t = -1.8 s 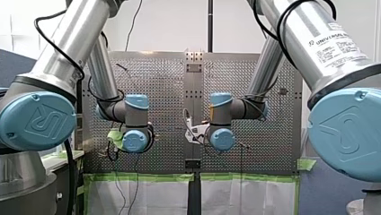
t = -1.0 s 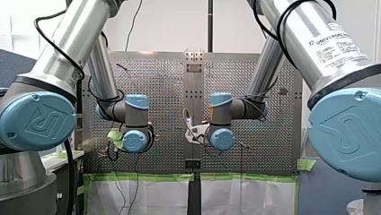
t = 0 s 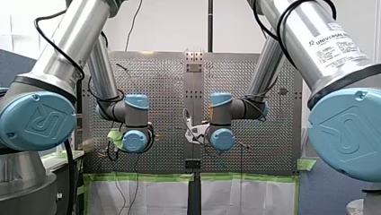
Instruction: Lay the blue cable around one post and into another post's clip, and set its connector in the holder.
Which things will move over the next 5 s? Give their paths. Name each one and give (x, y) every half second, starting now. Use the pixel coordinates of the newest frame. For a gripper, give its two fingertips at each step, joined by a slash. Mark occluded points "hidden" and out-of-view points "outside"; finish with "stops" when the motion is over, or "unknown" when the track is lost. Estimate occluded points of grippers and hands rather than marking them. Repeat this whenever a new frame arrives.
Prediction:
blue cable: (143, 152) (143, 152) (143, 152) (143, 155) (143, 157) (141, 158) (144, 150) (149, 133) (149, 116) (147, 100) (144, 86)
left gripper: (154, 133)/(151, 136) (154, 133)/(151, 136) (154, 133)/(151, 136) (154, 133)/(151, 136) (156, 140)/(154, 143) (153, 144)/(151, 148) (155, 135)/(153, 139) (158, 113)/(156, 117) (159, 91)/(157, 94) (155, 68)/(154, 72) (147, 48)/(145, 52)
right gripper: (208, 137)/(208, 141) (208, 137)/(208, 141) (208, 137)/(208, 141) (202, 148)/(202, 151) (201, 150)/(202, 153) (201, 149)/(202, 153) (199, 141)/(199, 145) (196, 119)/(197, 122) (198, 91)/(198, 94) (196, 62)/(196, 66) (193, 40)/(193, 43)

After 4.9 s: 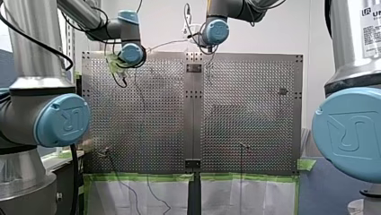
blue cable: (145, 87) (140, 81) (133, 84) (128, 83) (120, 83) (110, 84) (108, 86) (111, 89) (117, 90) (121, 91) (123, 91)
left gripper: (150, 49)/(148, 53) (135, 44)/(133, 48) (130, 54)/(128, 58) (122, 52)/(119, 56) (111, 54)/(109, 58) (101, 60)/(99, 64) (103, 65)/(101, 69) (109, 71)/(108, 74) (113, 75)/(111, 79) (115, 78)/(114, 82) (116, 75)/(114, 78)
right gripper: (193, 39)/(194, 43) (189, 43)/(189, 46) (182, 46)/(183, 49) (178, 49)/(178, 52) (174, 50)/(174, 53) (173, 48)/(174, 51) (176, 49)/(177, 52) (183, 56)/(184, 59) (198, 61)/(198, 64) (211, 64)/(212, 68) (214, 73)/(215, 77)

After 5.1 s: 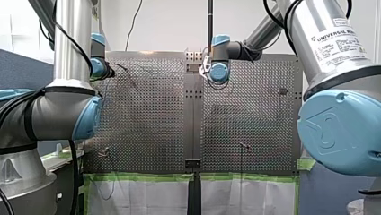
blue cable: (123, 91) (126, 94) (132, 100) (138, 105) (143, 110) (148, 113) (152, 116) (154, 119) (153, 121) stops
right gripper: (214, 75)/(215, 79) (223, 90)/(224, 93) (237, 113)/(238, 116) (250, 133)/(251, 136) (260, 143)/(260, 147) (269, 147)/(270, 150) (279, 155)/(280, 158) (277, 162)/(278, 166) (268, 162)/(268, 166) (262, 160)/(263, 163) (259, 159)/(260, 162)

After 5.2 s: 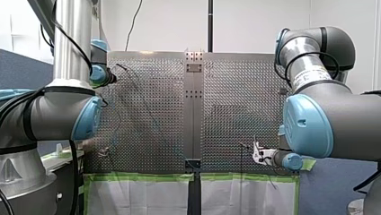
left gripper: (118, 79)/(116, 83) (118, 77)/(116, 80) (117, 76)/(115, 80) (115, 76)/(113, 80) (116, 76)/(113, 79) (117, 75)/(114, 78) (116, 73)/(113, 76) (117, 69)/(112, 72) (116, 62)/(111, 64) (116, 54)/(111, 56) (115, 49)/(111, 51)

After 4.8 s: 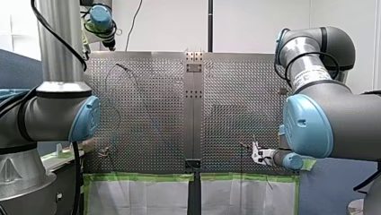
left gripper: (115, 50)/(111, 52) (115, 48)/(111, 49) (115, 48)/(110, 49) (114, 50)/(110, 51) (114, 50)/(109, 52) (113, 50)/(108, 51) (110, 49)/(105, 50) (110, 49)/(105, 50) (108, 47)/(104, 48) (107, 46)/(102, 47) (112, 48)/(107, 49)

